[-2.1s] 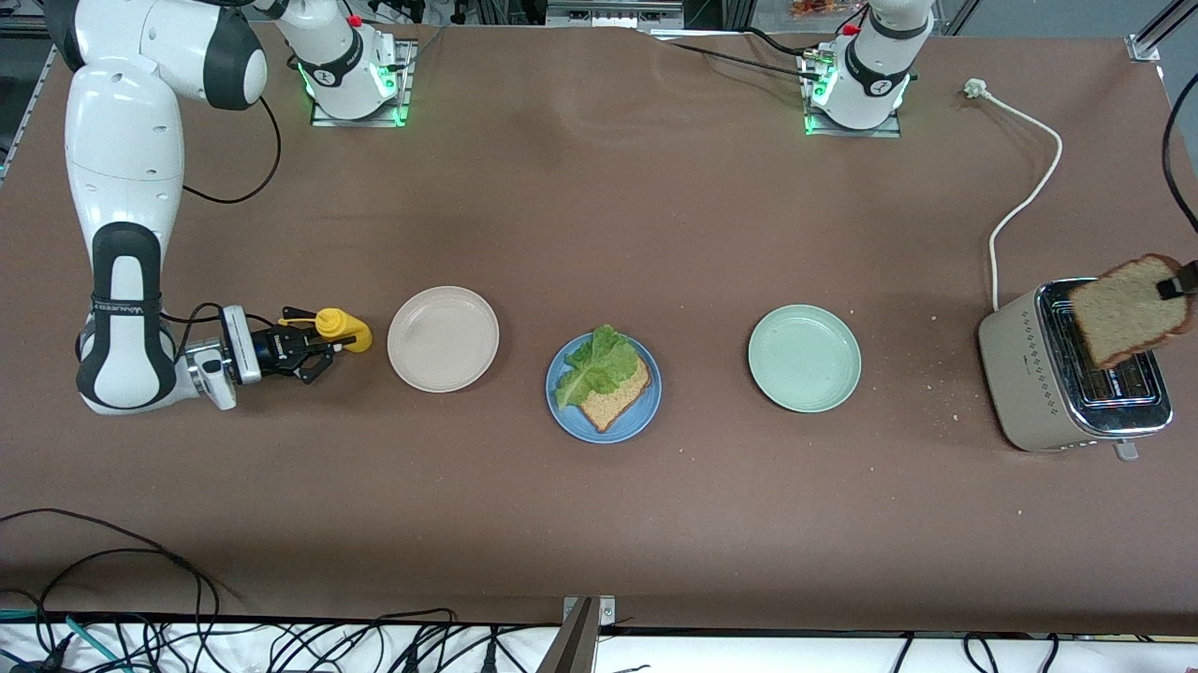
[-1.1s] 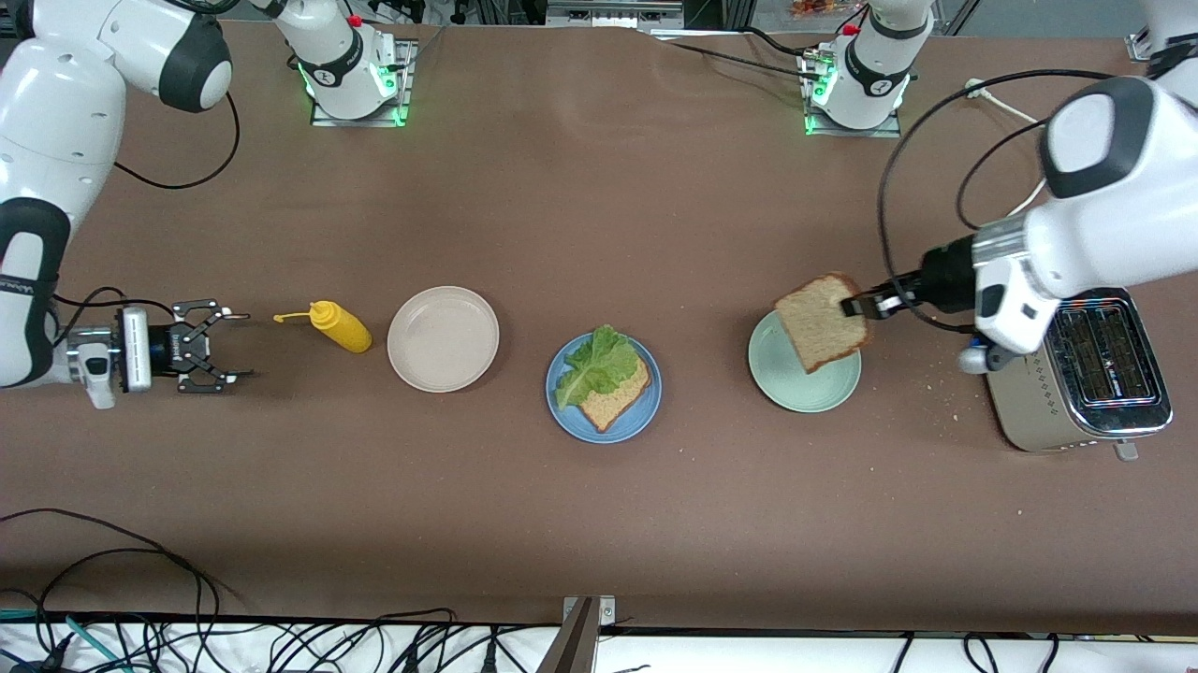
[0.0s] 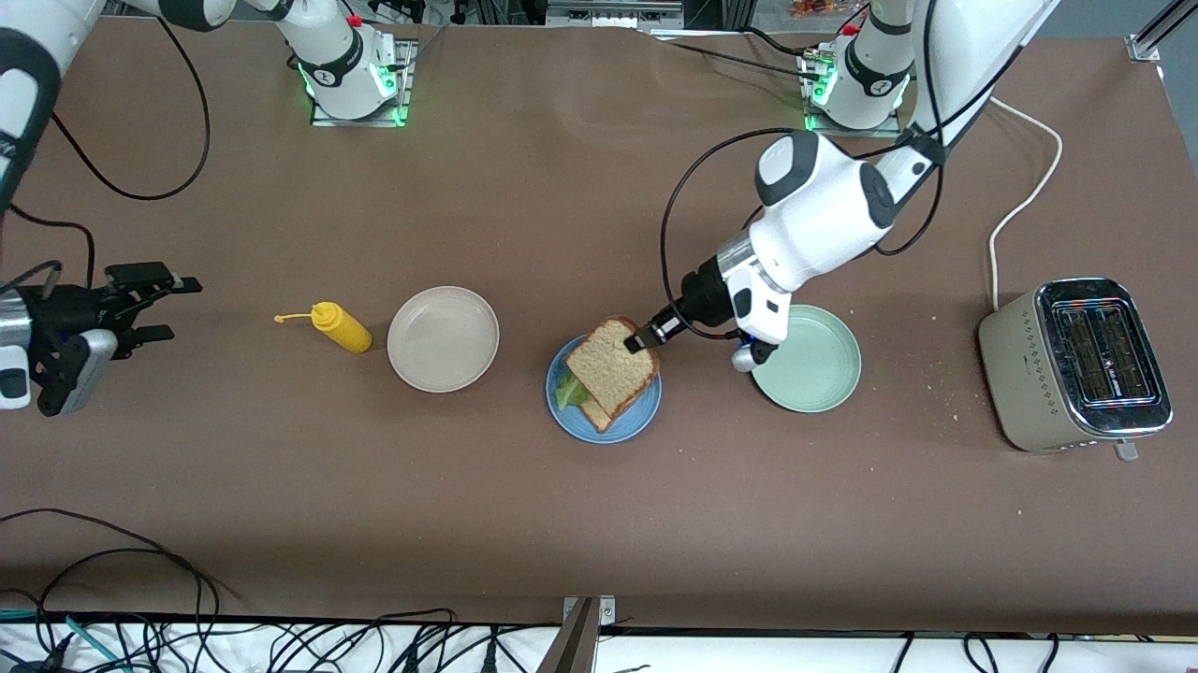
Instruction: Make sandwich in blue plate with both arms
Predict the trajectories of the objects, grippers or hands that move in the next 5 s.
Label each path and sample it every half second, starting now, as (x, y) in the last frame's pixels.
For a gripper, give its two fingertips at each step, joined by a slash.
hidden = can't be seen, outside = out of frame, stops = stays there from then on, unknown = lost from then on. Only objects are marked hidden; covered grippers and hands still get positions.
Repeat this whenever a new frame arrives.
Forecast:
robot's left gripper: (628, 345)/(630, 343) (609, 346)/(611, 344) (600, 354)/(603, 353) (599, 357)/(602, 356) (600, 361)/(606, 356) (607, 375)/(630, 359) (602, 368)/(635, 347) (609, 358)/(647, 340) (616, 348)/(657, 331) (669, 344)/(715, 326) (771, 340)/(825, 321)
robot's right gripper: (173, 330)/(199, 286) (156, 313)/(207, 281) (151, 296)/(223, 285) (122, 251)/(192, 246) (109, 223)/(180, 219) (112, 212)/(186, 212) (108, 219)/(181, 221) stops

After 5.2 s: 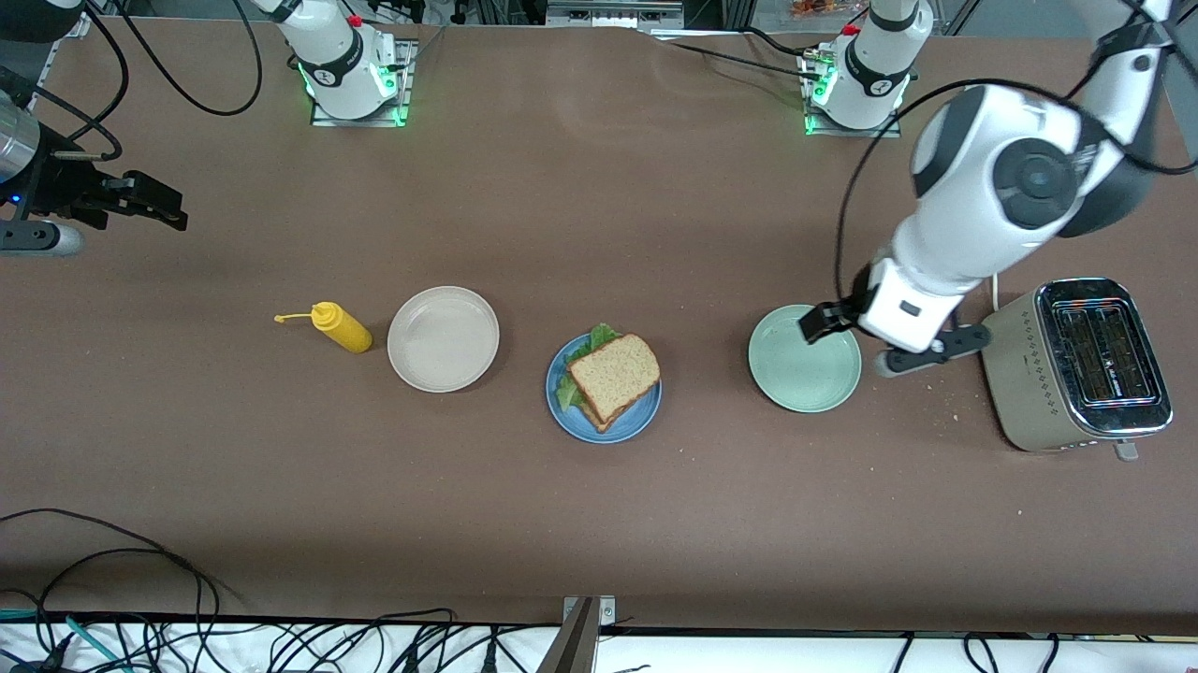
robot's left gripper: (804, 336)/(862, 319) (912, 335)/(978, 326) (963, 333)/(1033, 330) (968, 332)/(1038, 330) (975, 330)/(1043, 329) (988, 327)/(1056, 326) stops

